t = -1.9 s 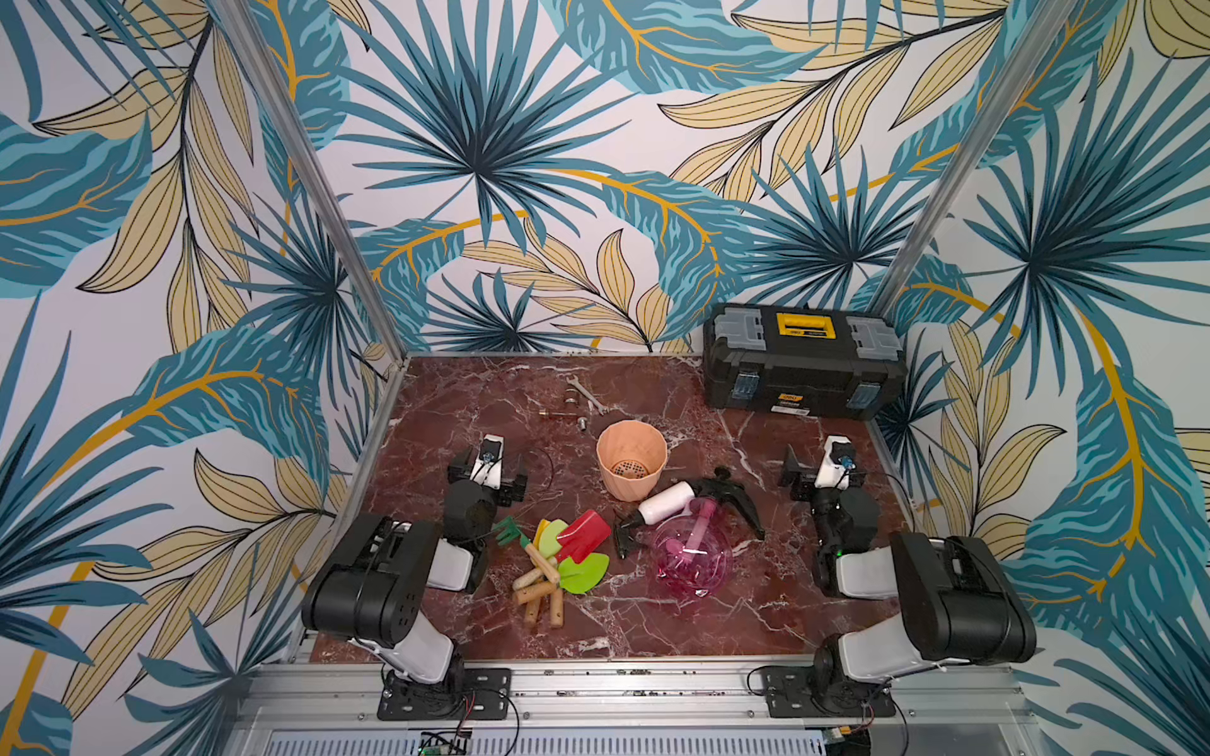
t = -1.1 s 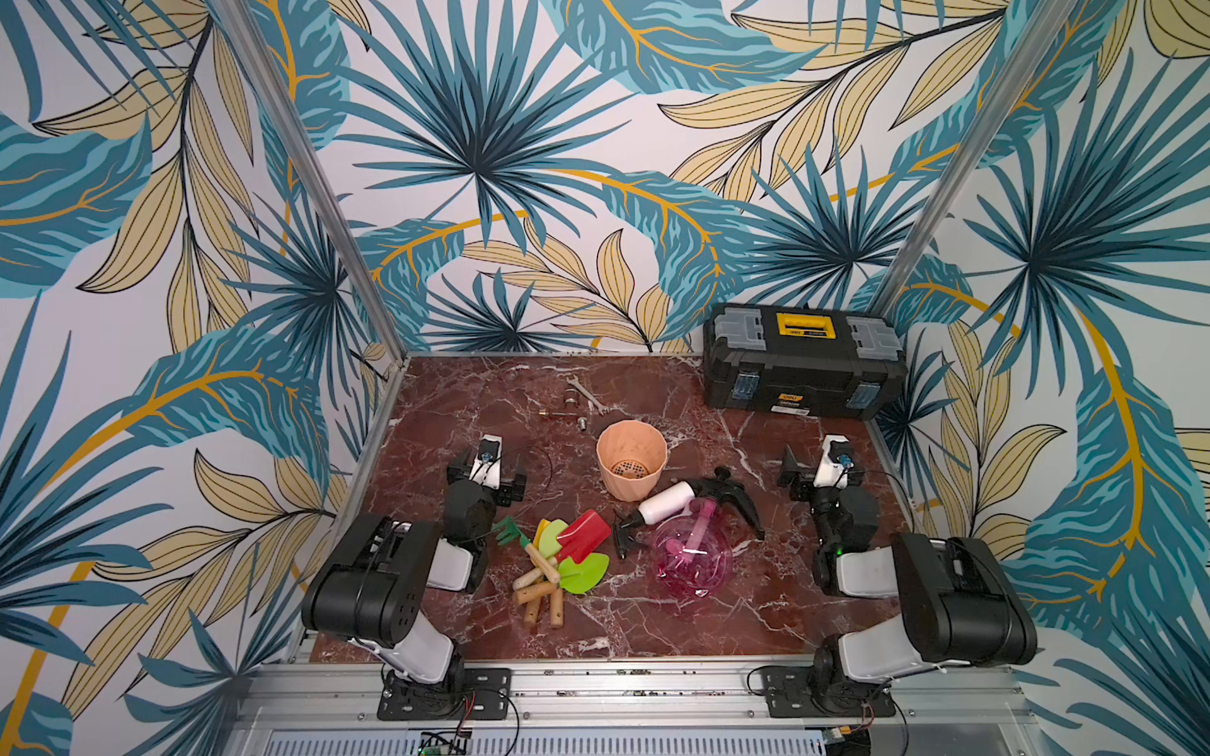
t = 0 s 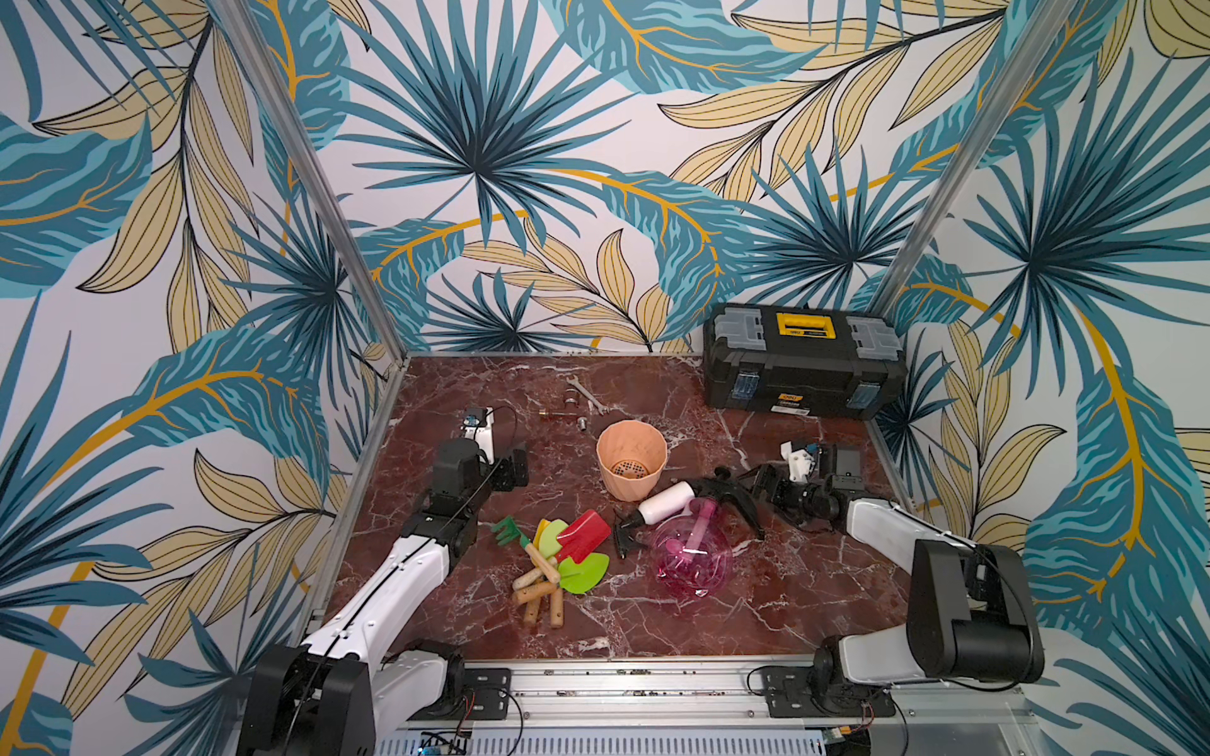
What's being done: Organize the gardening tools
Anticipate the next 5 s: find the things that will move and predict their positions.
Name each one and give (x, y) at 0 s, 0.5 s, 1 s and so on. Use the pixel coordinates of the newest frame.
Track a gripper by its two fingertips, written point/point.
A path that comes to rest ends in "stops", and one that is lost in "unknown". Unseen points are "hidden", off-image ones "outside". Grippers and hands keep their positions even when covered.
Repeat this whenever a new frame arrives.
pink pump spray bottle: (700, 537) (700, 537) (704, 535) (720, 525) (743, 487) (737, 450) (731, 420) (727, 420) stops
robot's right gripper: (736, 480)/(760, 498) (726, 501)/(738, 518) (729, 500)/(734, 508) (746, 477)/(753, 482) (774, 440)/(784, 441) (740, 408)/(754, 404) (755, 393)/(770, 392) (748, 405)/(763, 405) (741, 412)/(757, 411) (741, 415)/(758, 415) (740, 408)/(782, 411)

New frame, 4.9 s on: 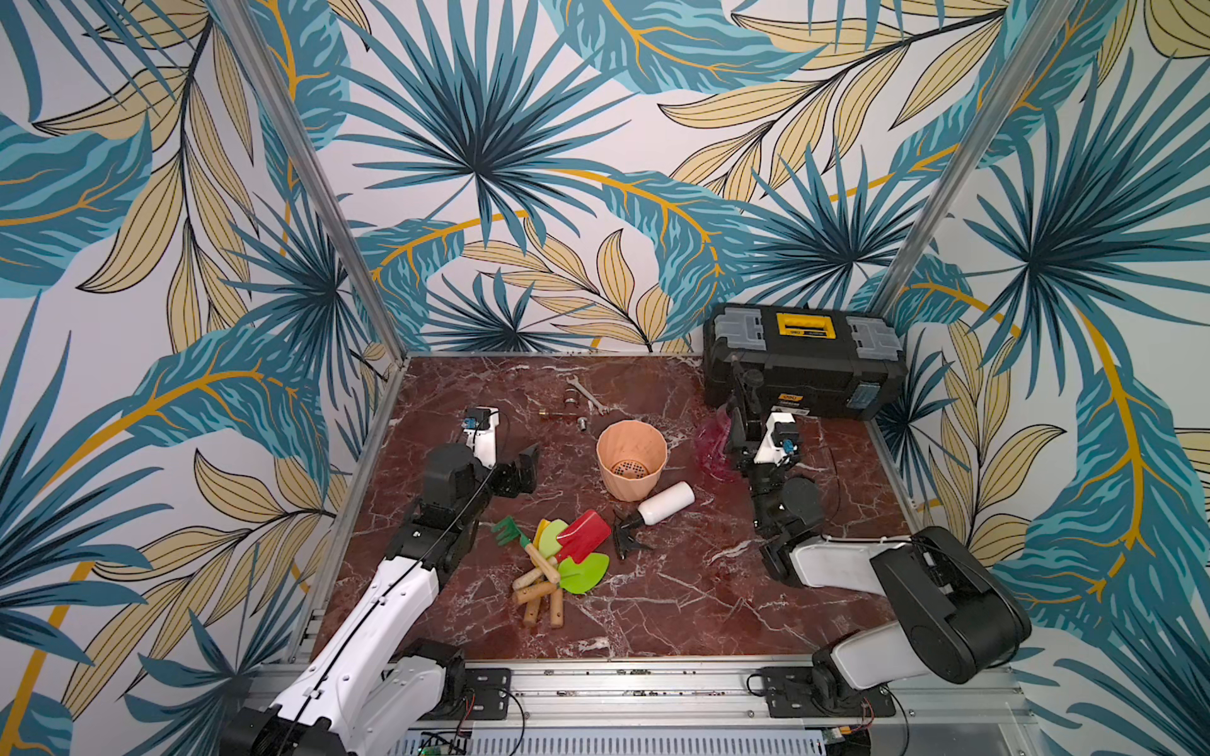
white spray bottle with black trigger: (654, 512) (654, 512) (654, 512) (654, 512) (654, 512) (655, 512) (659, 514) (665, 518) (650, 512) (627, 502) (605, 480)
robot's left gripper: (490, 443)/(537, 448) (490, 443)/(538, 448) (491, 443)/(538, 448) (490, 445)/(537, 450) (487, 445)/(535, 450) (487, 446)/(535, 451) (486, 446)/(534, 451) (486, 449)/(534, 453) (501, 440)/(545, 440) (523, 466)/(558, 461) (516, 459)/(552, 453)
robot's right gripper: (737, 410)/(776, 411) (744, 406)/(785, 412) (740, 460)/(775, 466) (676, 519)/(706, 505) (639, 544)/(653, 519) (634, 550)/(645, 530) (627, 546)/(632, 535) (634, 545)/(636, 540) (626, 533)/(629, 528) (607, 524)/(609, 519) (595, 508)/(595, 503)

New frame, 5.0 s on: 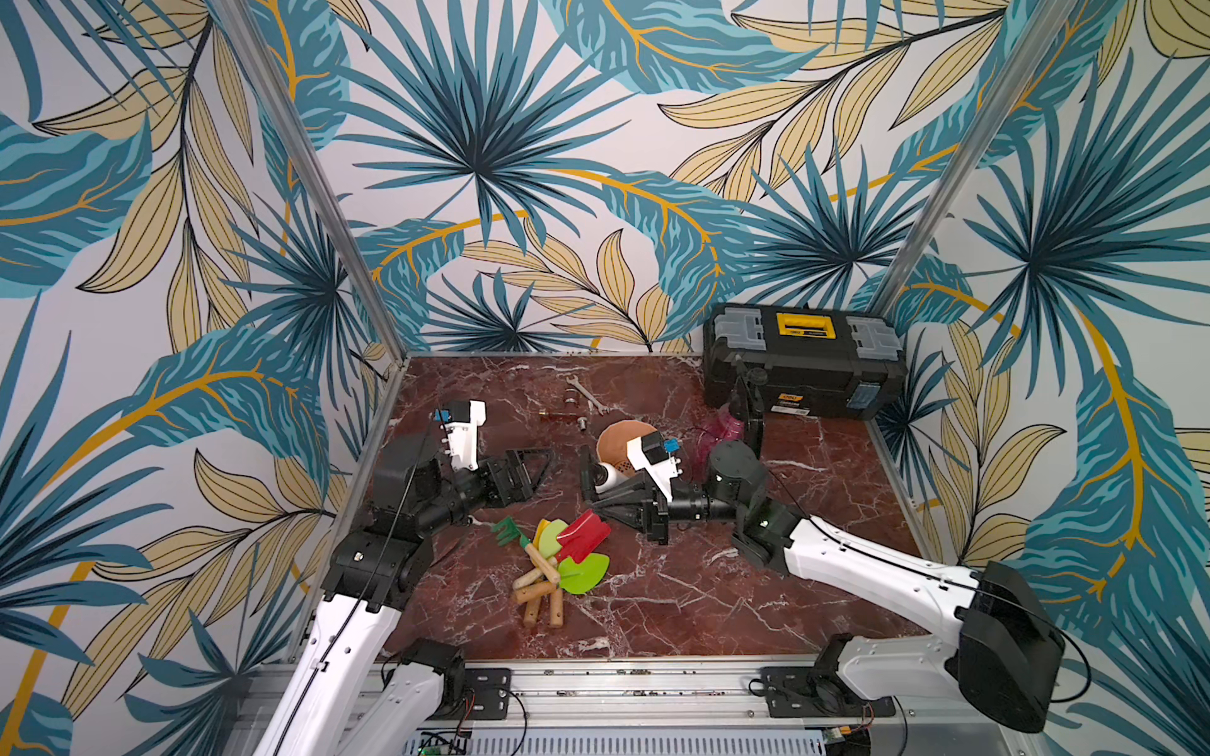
white spray bottle with black trigger: (605, 480) (552, 423) (490, 418) (471, 423) (469, 440) (467, 450) (467, 452) (468, 452) (472, 457) stops
robot's left gripper: (516, 459)/(552, 453) (481, 473)/(524, 469) (462, 479)/(509, 476) stops
robot's right gripper: (595, 508)/(595, 503) (541, 448)/(542, 444) (482, 436)/(483, 433) (457, 432)/(459, 430) (453, 447)/(454, 445) (453, 462)/(454, 460) (452, 463)/(453, 461) (453, 465)/(455, 463) (458, 471)/(460, 468) (469, 484)/(473, 478) (484, 468)/(493, 460)

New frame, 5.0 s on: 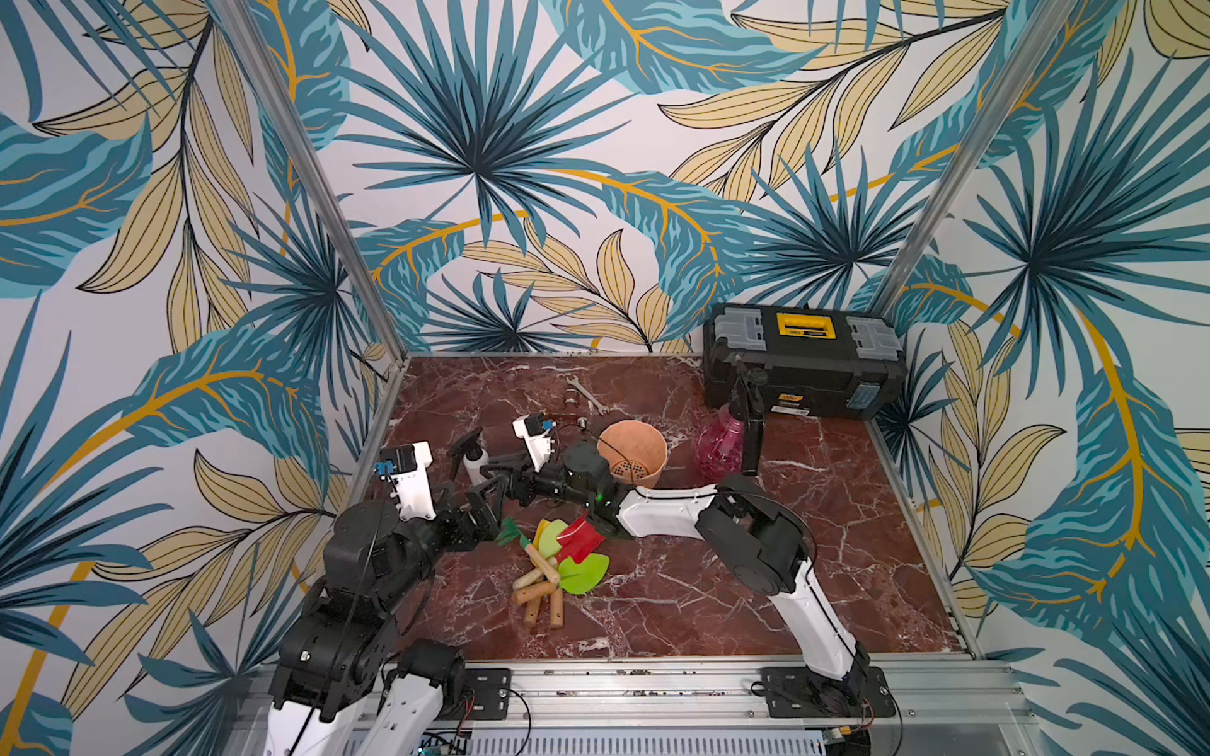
green hand rake with wooden handle: (526, 548) (526, 548) (526, 548) (525, 548) (532, 532) (570, 499) (602, 470) (614, 456) (603, 462) stops
robot's left gripper: (455, 486)/(504, 480) (454, 484)/(504, 480) (449, 485)/(500, 481) (444, 486)/(497, 482) (443, 483)/(496, 480) (470, 466)/(518, 463) (514, 457)/(551, 452) (541, 450)/(558, 432) (554, 455)/(563, 428) (574, 445)/(577, 431) (576, 442)/(577, 436)
robot's right gripper: (482, 469)/(490, 461) (526, 479)/(541, 471) (534, 567)/(550, 550) (538, 572)/(549, 561) (549, 560)/(555, 553) (588, 519)/(595, 514) (613, 499)/(619, 493) (623, 481)/(631, 475) (611, 487)/(619, 480) stops

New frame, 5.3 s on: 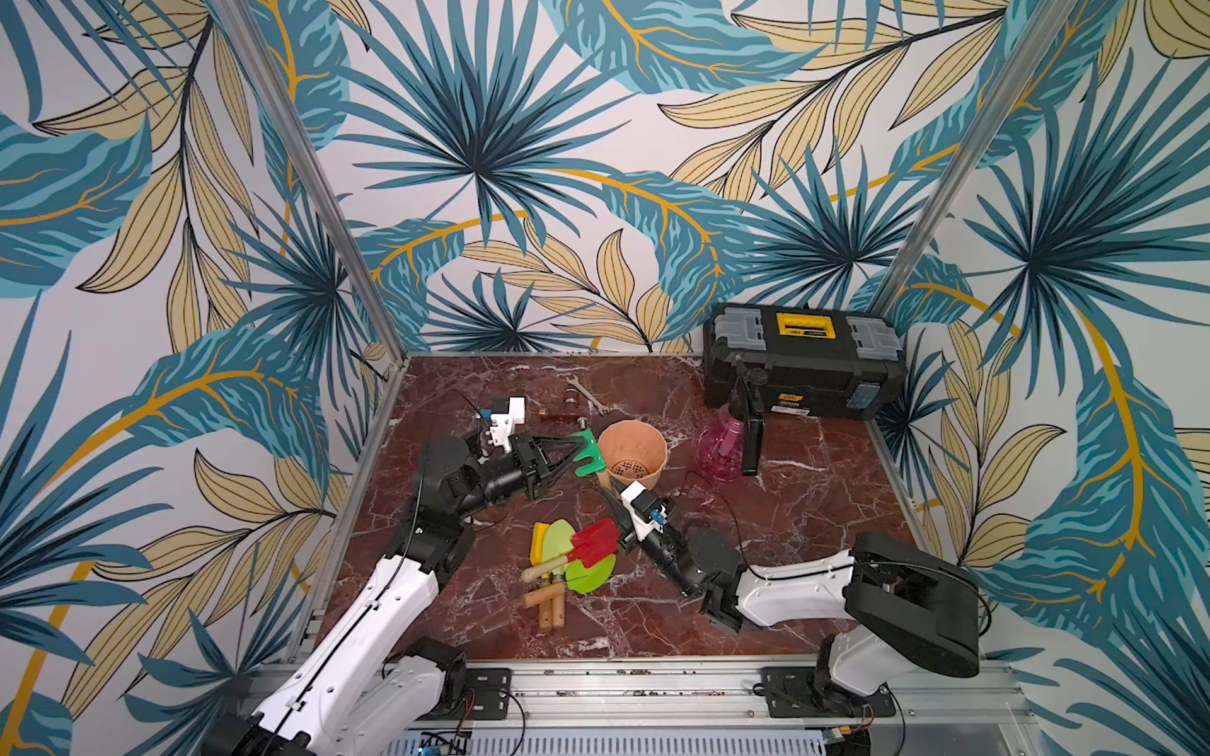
green hand rake with wooden handle: (599, 469) (602, 452) (614, 426) (629, 431) (644, 444) (647, 441) (646, 436) (644, 437) stops
robot's left gripper: (581, 442)/(581, 441) (589, 424)/(589, 424) (601, 392)/(601, 391) (625, 414)/(625, 413) (641, 423)/(642, 421) (643, 429)/(649, 419) (641, 421)/(650, 409) (611, 424)/(632, 421) (571, 463)/(597, 472) (557, 475)/(583, 487) (550, 484)/(577, 496)
robot's right gripper: (603, 487)/(610, 481) (616, 483)/(649, 460) (636, 482)/(671, 465) (657, 482)/(692, 470) (661, 489)/(697, 477) (662, 489)/(697, 477) (655, 498)/(690, 483) (641, 523)/(673, 506) (642, 544)/(668, 537) (635, 544)/(650, 552) (620, 536)/(632, 544)

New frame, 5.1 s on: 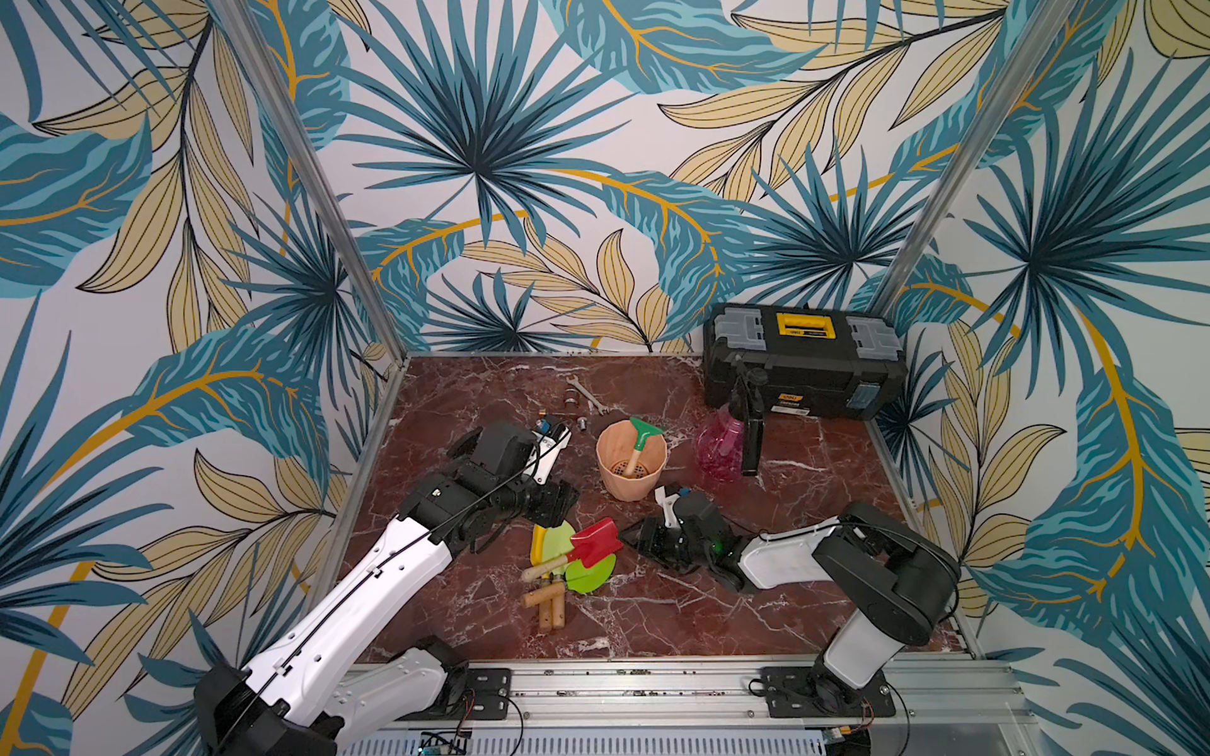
red shovel with wooden handle: (579, 552) (579, 552) (576, 552) (576, 542) (586, 518) (631, 460) (661, 437) stops
robot's right gripper: (620, 535)/(631, 543) (617, 532)/(625, 538) (613, 535)/(618, 539) (617, 528)/(618, 529) (623, 502)/(624, 502) (671, 440)/(672, 440) (702, 412)/(703, 411) (680, 423)/(682, 422) (669, 434)/(669, 433) (668, 439)/(672, 437) (664, 441)/(683, 431)

